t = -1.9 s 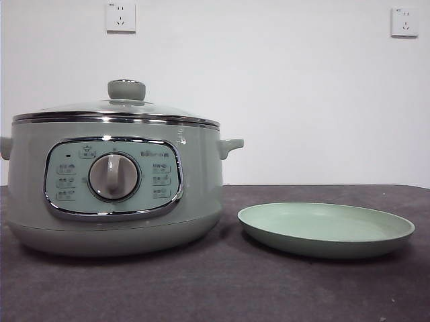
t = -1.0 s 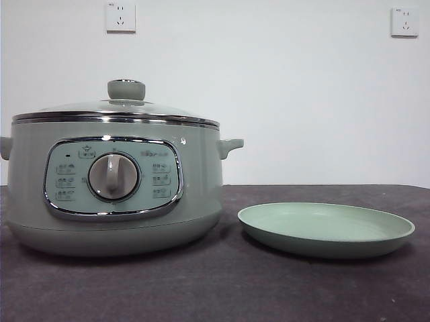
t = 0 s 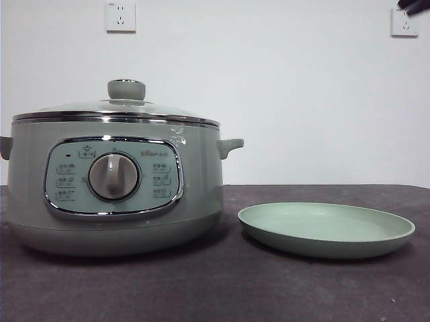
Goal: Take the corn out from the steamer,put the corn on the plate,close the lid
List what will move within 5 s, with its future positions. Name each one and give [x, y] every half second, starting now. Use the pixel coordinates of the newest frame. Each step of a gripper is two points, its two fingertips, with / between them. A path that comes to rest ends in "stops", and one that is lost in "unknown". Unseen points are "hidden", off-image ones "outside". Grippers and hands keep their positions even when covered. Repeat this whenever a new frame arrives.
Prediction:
glass steamer lid: [116, 108] [116, 108] [116, 108] [115, 106] [112, 98] hidden hidden hidden hidden hidden hidden
left gripper: outside [7, 18]/[39, 0] [68, 47]/[106, 19] [108, 83]/[145, 69] [106, 78]/[140, 72] outside outside outside outside outside outside
right gripper: [399, 5]/[408, 13] [373, 14]/[419, 54] [373, 16]/[419, 56] [370, 15]/[416, 55] [358, 9]/[401, 50] [267, 10]/[307, 54] [150, 47]/[194, 84] [112, 132]/[155, 146] [110, 176]/[146, 179] [113, 181]/[136, 177] [153, 91]/[170, 83]

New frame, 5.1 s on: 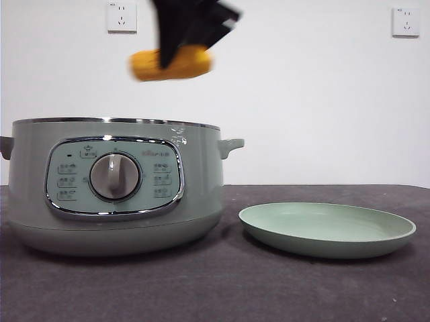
glass steamer lid: hidden [29, 0] [43, 2] [49, 3] [54, 12] [61, 19] [86, 49] [114, 103] [116, 108] stops
yellow corn cob: [171, 64] [315, 58] [364, 124] [348, 193] [330, 202] [332, 215] [332, 220] stops
left gripper: outside outside outside outside outside outside [89, 44]/[126, 43] [111, 91]/[146, 91] [114, 98]/[148, 96] [62, 26]/[91, 12] outside
right gripper: [164, 68]/[180, 59] [304, 64]/[320, 53] [352, 133]/[366, 119] [336, 202]/[353, 189] [316, 208]/[343, 198] [315, 219]/[349, 212] [316, 173]/[353, 173] [330, 105]/[366, 111] [341, 105]/[378, 111] [362, 98]/[388, 103] [382, 58]/[389, 63]

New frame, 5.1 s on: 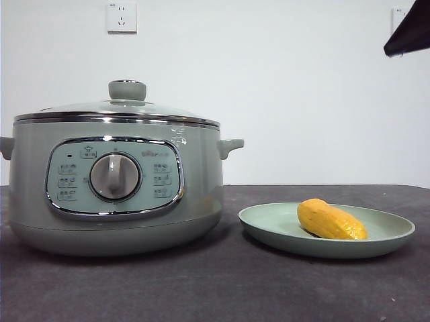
right gripper: [386, 50]/[389, 55] [391, 52]/[394, 58] [394, 59]/[398, 65] [394, 61]/[398, 68] [395, 61]/[399, 68] [395, 62]/[399, 69] [396, 64]/[400, 70] outside outside outside outside

